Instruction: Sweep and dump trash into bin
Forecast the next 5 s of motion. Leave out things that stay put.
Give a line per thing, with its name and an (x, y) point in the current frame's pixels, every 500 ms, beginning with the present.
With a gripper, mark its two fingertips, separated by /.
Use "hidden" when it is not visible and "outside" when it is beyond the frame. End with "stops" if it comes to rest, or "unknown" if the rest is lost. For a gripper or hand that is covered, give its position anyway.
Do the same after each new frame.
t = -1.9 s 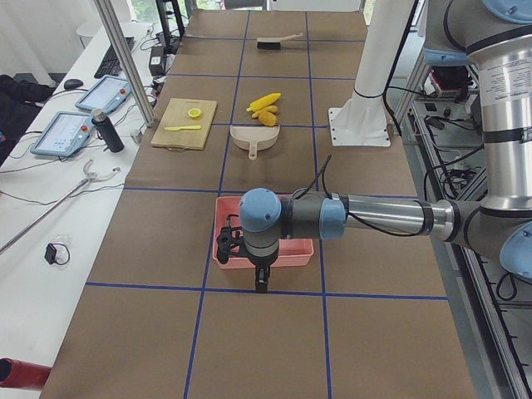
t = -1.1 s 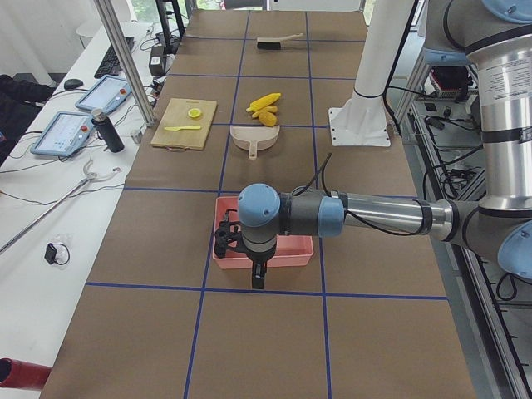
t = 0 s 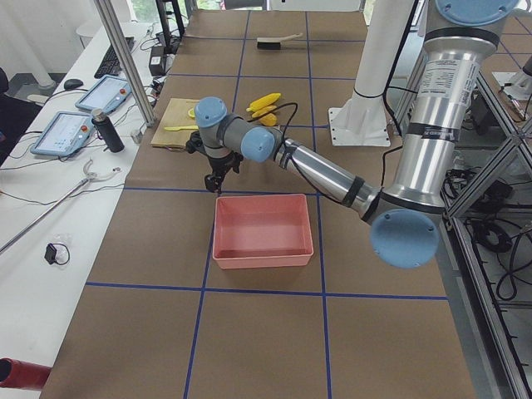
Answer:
hand brush with black bristles: (275, 42) (275, 42) (275, 42) (275, 42) (275, 42) (275, 42) (275, 42) (275, 41) (275, 41) (275, 41) (278, 58)
robot's left gripper: (219, 192)/(236, 174) (223, 140)/(244, 131) (231, 125)/(252, 120) (234, 122)/(256, 120) (235, 132)/(256, 132) (243, 142)/(262, 141) (245, 146)/(264, 144) stops
robot's right gripper: (285, 4)/outside (284, 3)/outside (285, 12)/(287, 6) (289, 21)/(290, 14) (292, 30)/(293, 23) (295, 37)/(296, 30) (296, 41)/(297, 34) (298, 45)/(300, 39) (299, 44)/(299, 42) (301, 43)/(301, 41) (306, 60)/(307, 58)

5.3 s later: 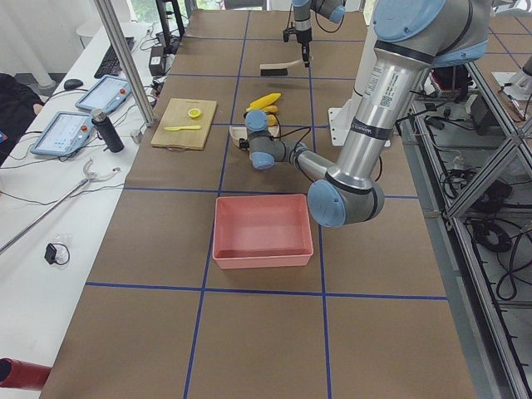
hand brush with black bristles: (279, 68) (278, 72) (277, 76) (276, 80) (275, 84) (274, 90) (274, 97) (274, 103) (274, 108) (273, 112) (273, 114)
yellow toy corn cob: (263, 101) (263, 101) (263, 101) (263, 101) (263, 101) (264, 102) (265, 106) (266, 112) (266, 117) (266, 122) (265, 123)
orange-yellow toy potato: (268, 119) (268, 119) (268, 119) (268, 119) (268, 119) (268, 119) (268, 120) (268, 124) (268, 128) (267, 131) (267, 133)
robot's right gripper: (307, 68)/(308, 66) (309, 82)/(309, 79) (307, 85)/(307, 82) (306, 79)/(306, 76) (303, 82)/(303, 79) (302, 88)/(302, 85) (303, 98)/(303, 94) (304, 103)/(304, 99) (303, 107)/(303, 104) (302, 112)/(302, 109) (302, 115)/(302, 112)

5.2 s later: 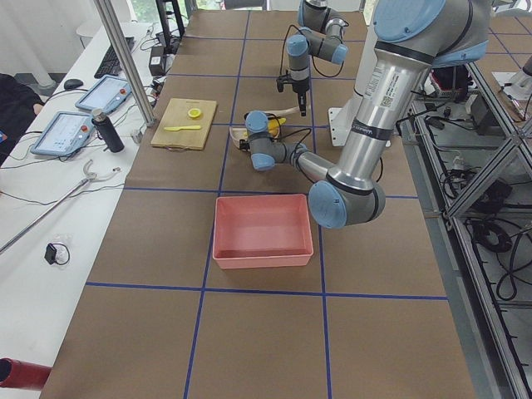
beige dustpan: (254, 140) (254, 140) (254, 140) (254, 140) (254, 140) (254, 139) (254, 138) (254, 137) (252, 133) (250, 128) (246, 135)
hand brush with black bristles: (273, 115) (271, 118) (270, 121) (268, 122) (261, 116) (258, 94) (254, 71) (253, 52) (261, 45) (268, 38) (272, 36)
yellow toy corn cob: (265, 124) (261, 127) (257, 131) (255, 133) (256, 131) (256, 131) (255, 130) (255, 129) (253, 125) (251, 122) (247, 126)
robot's left gripper: (248, 149)/(267, 148) (248, 150)/(267, 148) (248, 150)/(267, 148) (248, 150)/(267, 149) (249, 149)/(267, 147) (249, 147)/(267, 146) (250, 147)/(266, 146) (254, 148)/(262, 147) (257, 147)/(258, 147) (257, 144)/(257, 144) (247, 138)/(247, 138)
robot's right gripper: (302, 116)/(302, 112) (300, 120)/(301, 117) (299, 124)/(299, 120) (295, 124)/(295, 121) (290, 118)/(291, 115) (288, 99)/(289, 96) (283, 73)/(283, 70) (280, 51)/(280, 48) (289, 41)/(289, 39) (297, 38)/(297, 37) (296, 40)/(296, 38)

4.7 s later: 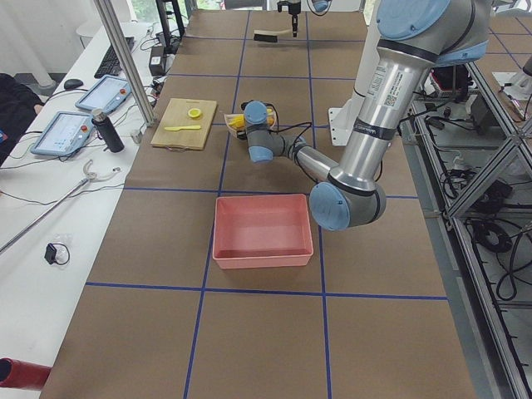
beige dustpan: (249, 126) (244, 143) (238, 160) (235, 181) (240, 213) (240, 229) (230, 219) (224, 212) (224, 209) (225, 191) (228, 163)
yellow toy corn cob: (250, 120) (244, 133) (239, 146) (237, 165) (246, 196) (250, 218) (247, 226) (247, 228) (248, 222) stops
toy ginger root: hidden hidden hidden (250, 170) (259, 203) (258, 228) (243, 241) (234, 246) stops
orange-yellow toy potato: hidden hidden hidden (248, 179) (254, 211) (259, 233) (260, 239) (266, 241) (275, 239) stops
robot's left gripper: (253, 140)/(253, 140) (244, 140)/(244, 140) (241, 159)/(242, 159) (257, 201)/(257, 201) (264, 245)/(265, 245) (249, 249)/(250, 250) (234, 239)/(234, 239) (229, 232)/(229, 233) (230, 230)/(230, 230) (239, 212)/(239, 212) (241, 178)/(241, 178)
robot's right gripper: (297, 39)/(297, 37) (296, 41)/(296, 39) (297, 42)/(297, 40) (296, 41)/(296, 38) (292, 33)/(292, 28) (283, 10)/(283, 4) outside outside outside stops

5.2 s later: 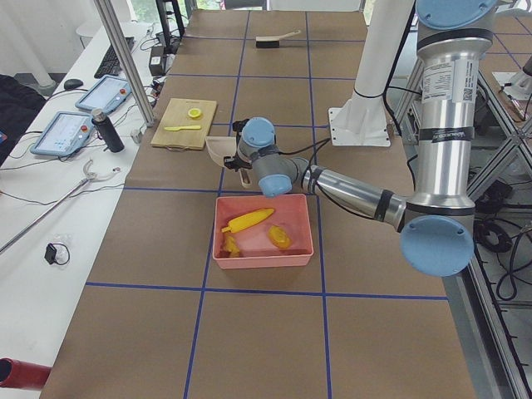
beige dustpan: (229, 155) (239, 148) (249, 141) stops
robot's left gripper: (241, 170)/(241, 170) (249, 158)/(249, 158) (252, 153)/(253, 153) (247, 147)/(247, 147) (243, 148)/(250, 148) (231, 142)/(251, 144) (205, 157)/(227, 157) (196, 206)/(219, 193) (205, 263)/(221, 238) (209, 288)/(221, 259) (228, 306)/(235, 275)

